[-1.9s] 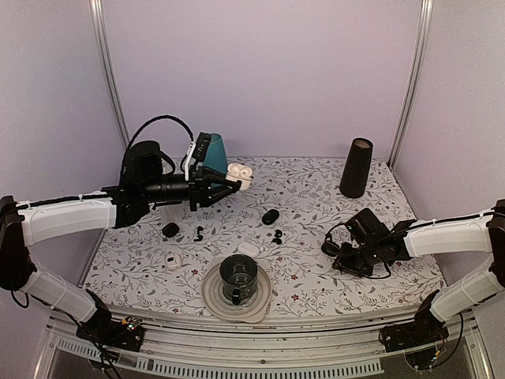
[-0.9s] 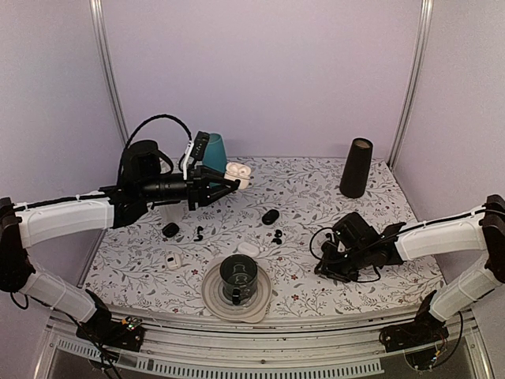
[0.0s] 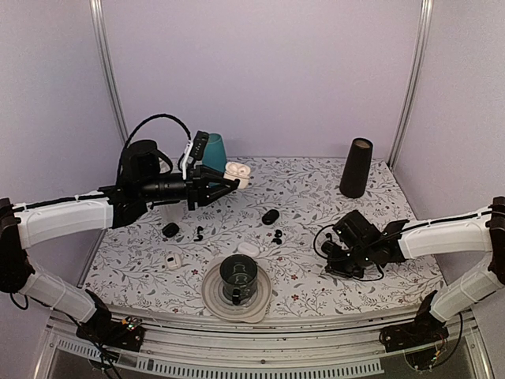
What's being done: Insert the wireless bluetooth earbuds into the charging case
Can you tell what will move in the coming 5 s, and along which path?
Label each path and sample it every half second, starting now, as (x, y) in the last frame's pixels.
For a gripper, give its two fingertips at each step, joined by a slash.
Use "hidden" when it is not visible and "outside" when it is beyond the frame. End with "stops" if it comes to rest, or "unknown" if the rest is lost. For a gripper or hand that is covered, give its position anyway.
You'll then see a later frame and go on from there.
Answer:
robot's right gripper: (327, 268)/(330, 269) (327, 264)/(328, 264) (326, 265)/(327, 265) (324, 265)/(328, 266) (321, 264)/(328, 266) (315, 262)/(323, 264) (317, 264)/(323, 265) (313, 267)/(320, 268) (313, 267)/(322, 268) (310, 269)/(316, 268) (306, 272)/(319, 271)

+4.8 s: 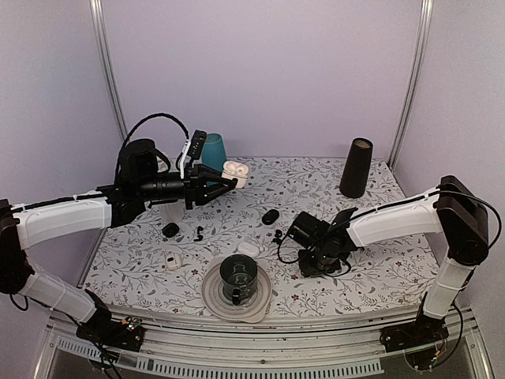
white earbud charging case: (235, 174) (235, 174) (235, 174) (235, 175) (238, 177) (246, 184) (267, 189) (280, 183) (285, 178) (286, 176) (286, 172)
robot's left gripper: (233, 181)/(234, 184) (233, 181)/(234, 185) (233, 181)/(234, 185) (233, 181)/(234, 185) (234, 183)/(235, 187) (244, 193)/(245, 196) (266, 196)/(267, 199) (279, 190)/(282, 192) (285, 185)/(288, 188) (286, 182)/(288, 184) (286, 179)/(288, 181)
robot's right gripper: (305, 270)/(317, 269) (315, 272)/(324, 273) (311, 269)/(318, 269) (310, 267)/(313, 267) (315, 265)/(319, 265) (320, 248)/(323, 249) (313, 187)/(316, 188) (307, 164)/(311, 165) (299, 158)/(303, 159) stops

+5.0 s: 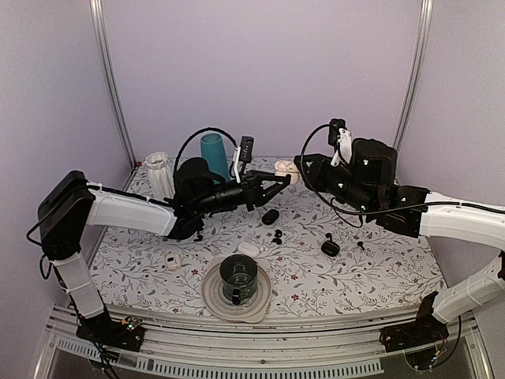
white earbud charging case: (286, 172) (285, 168) (285, 167) (285, 169) (285, 170) (286, 172) (286, 172) (285, 171) (284, 168) (275, 161) (271, 163)
robot's left gripper: (286, 179)/(288, 181) (285, 174)/(287, 175) (285, 173)/(287, 175) (285, 176)/(287, 178) (284, 177)/(287, 179) (285, 178)/(288, 180) (285, 178)/(288, 181) (284, 177)/(287, 180) (284, 177)/(287, 180) (270, 165)/(273, 168) (270, 170)/(270, 175)
robot's right gripper: (295, 160)/(299, 161) (294, 159)/(298, 160) (291, 159)/(297, 161) (289, 163)/(296, 165) (288, 166)/(297, 168) (289, 168)/(297, 170) (290, 169)/(298, 171) (288, 174)/(296, 176) (283, 172)/(291, 175) (313, 154)/(320, 158) (291, 166)/(296, 166)

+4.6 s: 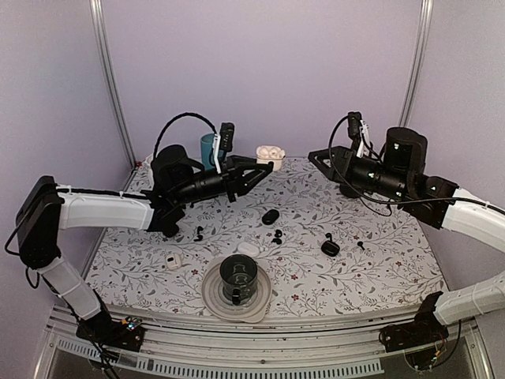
white earbud charging case: (270, 158) (271, 165) (272, 169) (273, 168) (273, 166) (274, 164) (275, 164) (275, 163) (275, 163) (276, 160) (278, 158)
white earbud: (275, 154) (277, 160) (278, 164) (278, 164) (279, 162) (279, 160) (281, 159) (281, 159) (281, 159) (281, 156) (283, 154)
robot's left gripper: (268, 165)/(270, 168) (270, 173)/(270, 177) (270, 175)/(269, 180) (270, 176)/(269, 180) (271, 173)/(270, 177) (272, 172)/(271, 177) (273, 170)/(272, 175) (273, 171)/(272, 175) (273, 171)/(272, 175) (275, 167)/(274, 172) (277, 167)/(278, 171)
robot's right gripper: (308, 157)/(315, 160) (291, 164)/(296, 162) (291, 168)/(295, 164) (291, 169)/(295, 164) (287, 173)/(290, 168) (285, 170)/(289, 166) (288, 173)/(292, 167) (291, 174)/(294, 166) (290, 171)/(292, 165) (289, 166)/(290, 164) (290, 163)/(291, 162)

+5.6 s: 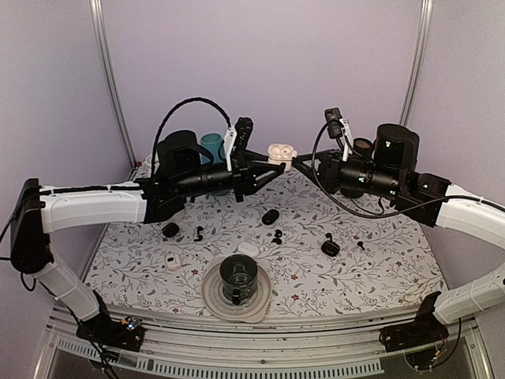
white earbud charging case: (282, 156) (284, 157) (286, 160) (291, 178) (291, 178) (282, 176) (268, 176) (250, 170) (243, 168) (239, 167) (236, 170)
white earbud: (286, 152) (289, 153) (290, 156) (294, 175) (295, 175) (286, 172) (272, 172) (254, 166) (247, 164) (243, 163) (240, 166)
robot's left gripper: (280, 165)/(283, 171) (283, 166)/(288, 172) (284, 169)/(289, 176) (291, 184)/(296, 192) (290, 183)/(295, 190) (277, 181)/(282, 185) (269, 187)/(273, 191) (248, 176)/(252, 180) (241, 174)/(245, 178) (238, 175)/(242, 178) (234, 176)/(239, 179)
robot's right gripper: (292, 163)/(294, 162) (293, 164)/(295, 164) (293, 168)/(295, 168) (284, 169)/(287, 170) (295, 169)/(299, 170) (322, 177)/(332, 182) (316, 200)/(330, 204) (282, 246)/(294, 244) (273, 257)/(286, 254) (271, 261)/(283, 257) (269, 264)/(281, 259)

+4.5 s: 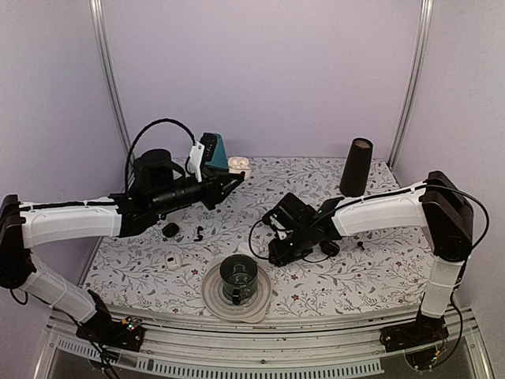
white earbud charging case: (239, 167) (236, 171) (234, 171) (234, 171) (234, 171) (234, 171) (235, 172) (238, 170) (243, 168) (260, 173) (268, 167)
white earbud: (243, 163) (240, 167) (238, 167) (238, 167) (238, 167) (238, 167) (239, 168) (242, 166) (247, 164) (264, 169) (271, 164)
robot's left gripper: (238, 175)/(242, 178) (234, 177)/(239, 180) (232, 177)/(236, 180) (232, 177)/(236, 180) (232, 177)/(236, 180) (232, 178)/(236, 180) (233, 179)/(237, 182) (237, 177)/(241, 179) (244, 175)/(247, 177) (262, 180)/(266, 183) (270, 175)/(274, 178)
robot's right gripper: (270, 261)/(283, 256) (269, 264)/(281, 259) (270, 265)/(279, 260) (269, 267)/(278, 261) (269, 269)/(276, 262) (270, 266)/(273, 263) (276, 260)/(279, 258) (276, 234)/(281, 233) (279, 190)/(284, 190) (279, 156)/(283, 157) (270, 141)/(275, 142)

